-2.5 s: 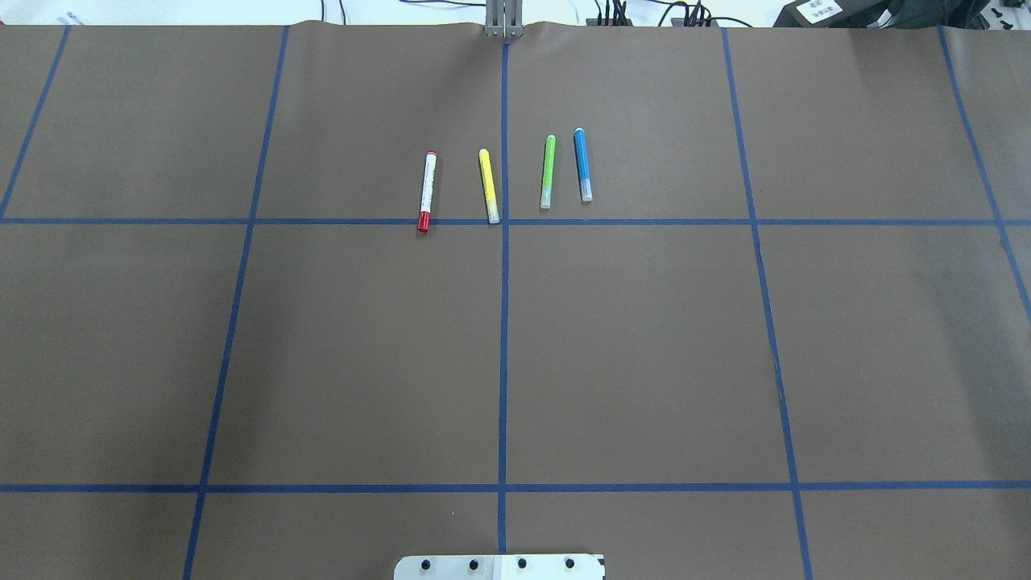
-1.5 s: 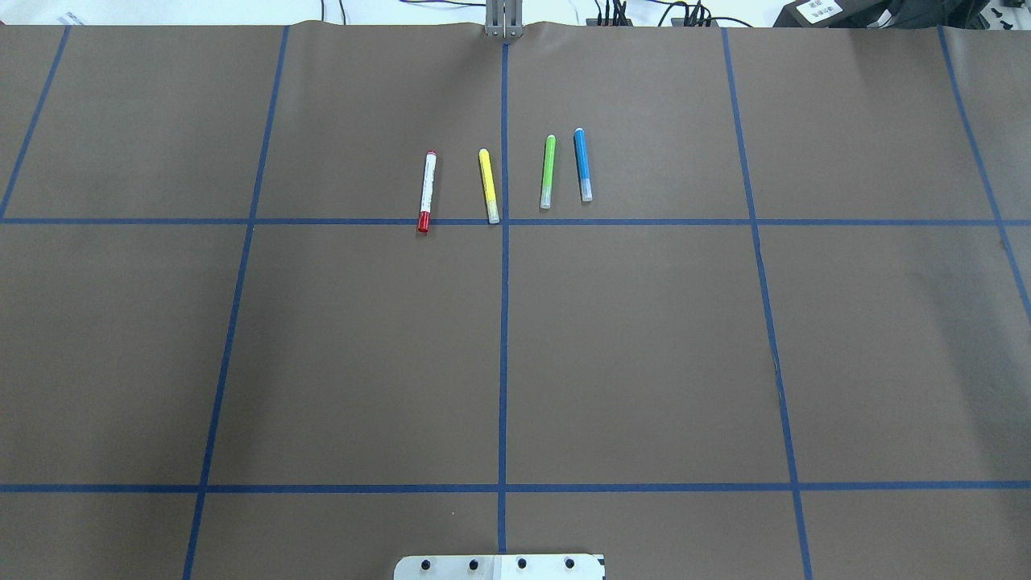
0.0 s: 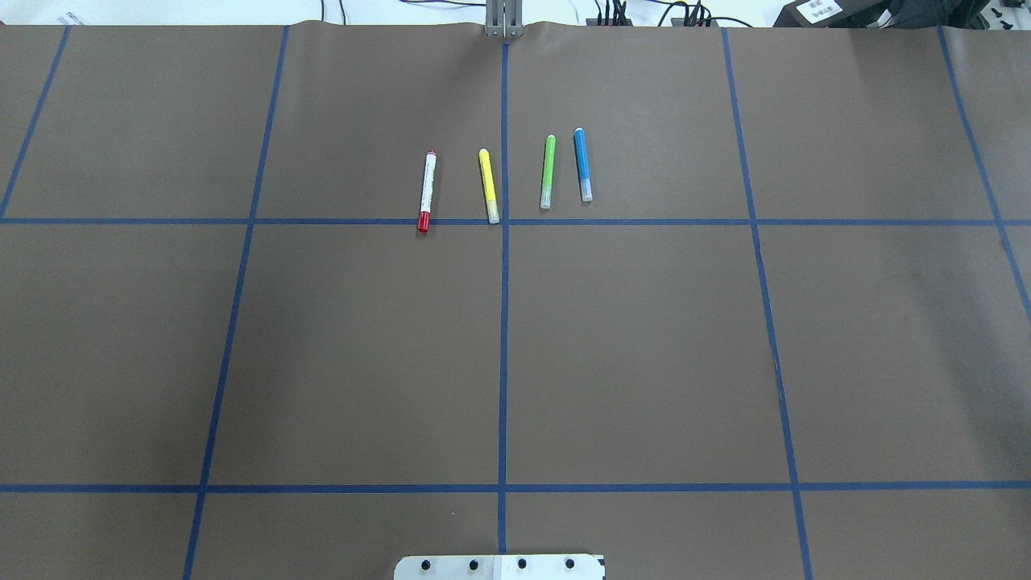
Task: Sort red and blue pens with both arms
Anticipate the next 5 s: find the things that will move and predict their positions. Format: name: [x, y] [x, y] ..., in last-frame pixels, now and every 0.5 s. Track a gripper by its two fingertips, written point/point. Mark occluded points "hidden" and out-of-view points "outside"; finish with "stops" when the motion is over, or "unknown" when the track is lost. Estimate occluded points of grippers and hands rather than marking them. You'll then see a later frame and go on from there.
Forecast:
red and white marker: [427, 192] [427, 192] [427, 192] [427, 192] [427, 192] [427, 192] [427, 192] [427, 192] [424, 190] [432, 187] [390, 156]
robot's left gripper: outside outside [19, 133]/[74, 149] [176, 121]/[227, 135] [296, 136]/[349, 148] [377, 163]/[428, 174] [400, 187]/[447, 196] [412, 194]/[438, 198] [414, 197]/[433, 199] [423, 193]/[432, 195] [386, 166]/[396, 167]
robot's right gripper: outside outside [960, 144]/[1029, 141] [880, 164]/[944, 154] [851, 166]/[915, 158] [840, 171]/[902, 162] [836, 175]/[898, 167] [835, 178]/[896, 171] [835, 179]/[896, 172] [836, 180]/[896, 173] [812, 178]/[874, 174]

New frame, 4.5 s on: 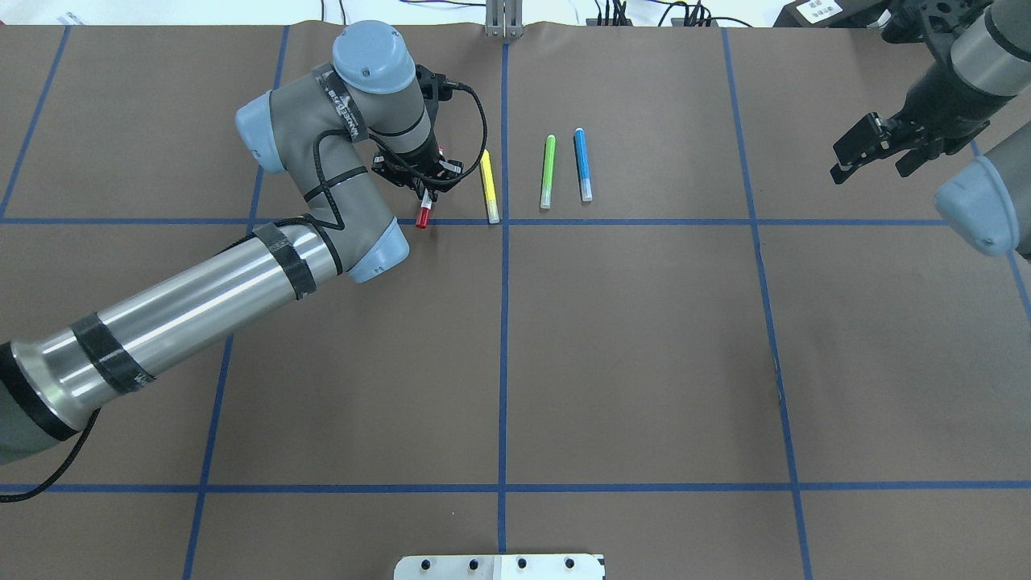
red and white marker: [432, 187] [390, 156] [249, 113] [147, 93] [87, 79] [72, 86] stops
robot's left gripper: [423, 193]/[432, 195] [386, 166]/[396, 167] [246, 123]/[255, 124] [140, 99]/[150, 101] [80, 90]/[91, 91] [67, 98]/[78, 99] stops
robot's right gripper: [836, 180]/[896, 173] [812, 178]/[874, 174] [678, 161]/[740, 162] [607, 165]/[661, 162] [567, 181]/[620, 178] [568, 186]/[614, 183] [576, 185]/[618, 181] [578, 182]/[613, 179] [571, 180]/[603, 177] stops

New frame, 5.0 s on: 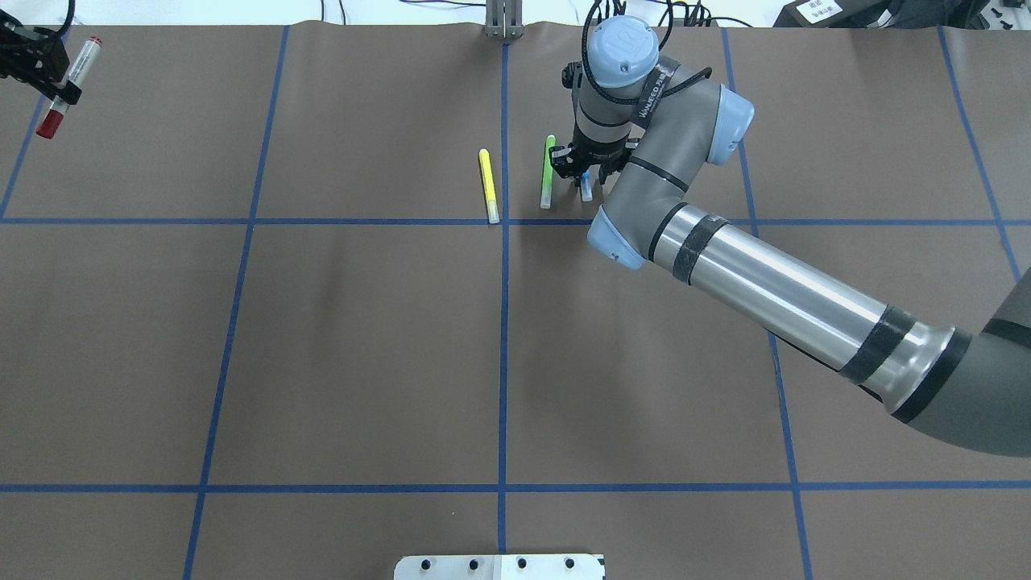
red and white marker: [69, 87] [69, 87] [69, 87] [69, 88] [57, 92] [30, 104] hidden hidden hidden hidden hidden
blue pen: [583, 164] [587, 164] [588, 164] [590, 144] [647, 132] [793, 132] hidden hidden hidden hidden hidden
robot's left gripper: [65, 97]/[77, 98] [65, 97]/[77, 98] [66, 97]/[78, 98] [66, 98]/[78, 99] [55, 102]/[67, 104] [23, 113]/[34, 115] outside/[9, 137] outside outside outside outside
robot's right gripper: [578, 182]/[601, 180] [584, 182]/[595, 180] [585, 182]/[595, 181] [584, 163]/[594, 163] [621, 145]/[632, 145] [780, 146]/[792, 143] [981, 215]/[994, 212] outside outside outside outside

